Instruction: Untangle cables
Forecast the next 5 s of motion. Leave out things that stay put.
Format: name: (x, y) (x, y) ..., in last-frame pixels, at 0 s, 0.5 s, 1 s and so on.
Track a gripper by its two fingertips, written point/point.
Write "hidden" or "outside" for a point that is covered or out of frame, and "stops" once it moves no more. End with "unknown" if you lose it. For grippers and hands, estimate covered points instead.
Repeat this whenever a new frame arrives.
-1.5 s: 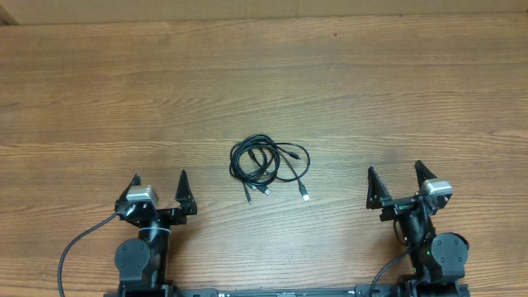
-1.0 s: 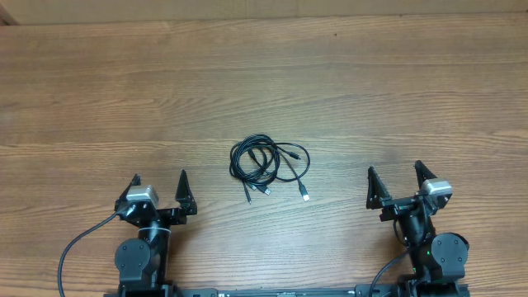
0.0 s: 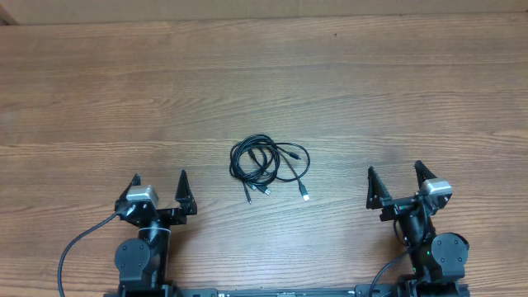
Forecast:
robot's left gripper: (141, 177)/(183, 173) (141, 177)/(183, 173) (141, 177)/(183, 173) (141, 177)/(183, 173) (140, 176)/(182, 172) (135, 171)/(179, 167) (138, 168)/(182, 167) (80, 124)/(144, 125) (150, 50)/(194, 48) (223, 95)/(252, 95) (221, 102)/(260, 118)
robot's right gripper: (373, 169)/(415, 162) (373, 169)/(415, 162) (373, 169)/(415, 162) (373, 169)/(415, 162) (373, 168)/(415, 162) (378, 164)/(419, 158) (394, 160)/(434, 153) (454, 106)/(514, 110) (400, 62)/(453, 65) (377, 91)/(422, 94) (353, 110)/(391, 107)

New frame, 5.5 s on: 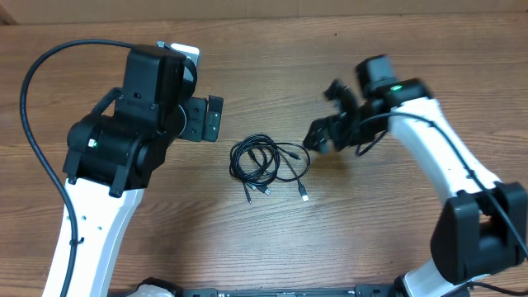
black cable bundle: (264, 163) (264, 163) (264, 163) (263, 163) (273, 150) (291, 136) (313, 123) (328, 125) (299, 137) (299, 139) (314, 132)
robot's left gripper: (159, 98)/(212, 108) (155, 108)/(207, 117) (154, 112)/(206, 121) (154, 112)/(206, 121) (155, 103)/(208, 112) (166, 94)/(219, 102) (233, 107)/(272, 119) (271, 100)/(295, 125) (276, 90)/(293, 124) (272, 113)/(275, 120) (274, 101)/(287, 129)
robot's right gripper: (305, 148)/(336, 140) (298, 174)/(332, 159) (294, 163)/(328, 151) (308, 158)/(311, 157) (313, 144)/(313, 144) (339, 86)/(339, 86) (351, 72)/(351, 72) (349, 78)/(349, 78) (323, 88)/(323, 88) (323, 81)/(323, 81) (324, 81)/(324, 81)

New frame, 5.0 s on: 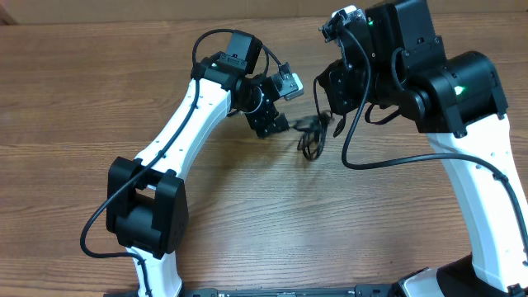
black cable bundle: (314, 132) (314, 136) (312, 155) (317, 160) (318, 163) (318, 163) (316, 160) (312, 157) (316, 144) (335, 129) (330, 128)
robot's left gripper: (274, 101)/(287, 129) (287, 99)/(298, 124) (286, 103)/(299, 134) (277, 107)/(291, 138) (251, 87)/(279, 114) (237, 60)/(273, 96) (234, 71)/(270, 105) (231, 73)/(268, 106) (222, 70)/(260, 103) (270, 100)/(293, 133) (298, 111)/(305, 127)
robot's right gripper: (324, 81)/(324, 81) (324, 81)/(324, 81) (322, 81)/(324, 80) (322, 93)/(356, 78) (338, 145)/(387, 138) (322, 214)/(363, 205) (312, 218)/(347, 212) (324, 200)/(324, 200) (336, 107)/(336, 107) (351, 70)/(351, 70) (350, 72)/(350, 72)

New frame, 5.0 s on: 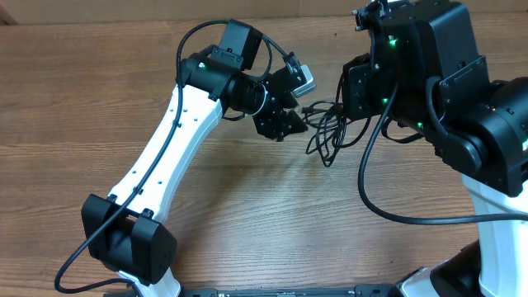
black cable bundle: (330, 128) (331, 120) (338, 122) (339, 126) (324, 126) (307, 103) (303, 97) (306, 104) (292, 108) (277, 111) (278, 111)
robot's left gripper: (298, 111)/(305, 127) (303, 119)/(303, 120) (302, 105)/(315, 140) (311, 124)/(312, 125) (295, 125)/(295, 125) (247, 101)/(247, 101) (224, 93)/(224, 94) (231, 89)/(231, 89) (240, 88)/(240, 88) (240, 88)/(240, 88) (234, 86)/(247, 91)
robot's right gripper: (350, 72)/(350, 72) (362, 66)/(362, 66) (360, 67)/(360, 67) (354, 69)/(354, 69) (372, 72)/(372, 72) (419, 58)/(419, 58) (458, 53)/(458, 53) (445, 55)/(445, 55) (389, 82)/(390, 82) (358, 96)/(402, 102) (334, 100)/(375, 102)

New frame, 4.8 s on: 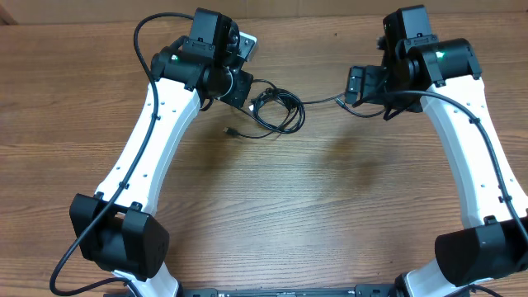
black cable bundle: (278, 111) (278, 111) (278, 111) (278, 111) (278, 111) (278, 111) (279, 100) (293, 93) (314, 100) (305, 99) (345, 85)
robot's left gripper: (240, 88)/(240, 88) (217, 80)/(255, 95) (176, 77)/(219, 84) (185, 80)/(225, 86) (191, 81)/(231, 86) (196, 81)/(235, 88) (197, 81)/(236, 88) (212, 81)/(248, 91) (249, 80)/(273, 100) stops
robot's right gripper: (346, 96)/(390, 100) (317, 101)/(353, 105) (273, 90)/(302, 103) (280, 97)/(310, 89) (273, 109)/(300, 93) (275, 105)/(282, 100) (284, 88)/(284, 88) (305, 37)/(305, 37) (324, 67)/(324, 67) (327, 62)/(327, 62) (371, 48)/(371, 48)

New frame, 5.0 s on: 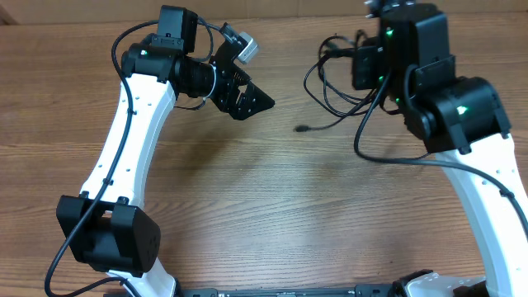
black cable bundle: (345, 85) (346, 65) (348, 58) (351, 69) (353, 77) (365, 85) (370, 90) (373, 89) (371, 101) (369, 107) (367, 111)
robot's left gripper: (251, 83)/(273, 103) (251, 87)/(273, 107) (287, 93)/(307, 121) (307, 60)/(322, 102) (315, 62)/(328, 105) (330, 72)/(341, 115) (339, 71)/(348, 115) (353, 80)/(358, 125) (358, 84)/(361, 128) (357, 88)/(361, 132) (352, 90)/(357, 133)
robot's right gripper: (371, 48)/(371, 48) (381, 33)/(381, 33) (376, 25)/(376, 25) (366, 34)/(366, 34) (352, 38)/(352, 39) (345, 40)/(346, 40) (339, 38)/(340, 38) (337, 37)/(338, 37) (351, 40)/(352, 40) (360, 36)/(361, 36) (380, 31)/(381, 32)

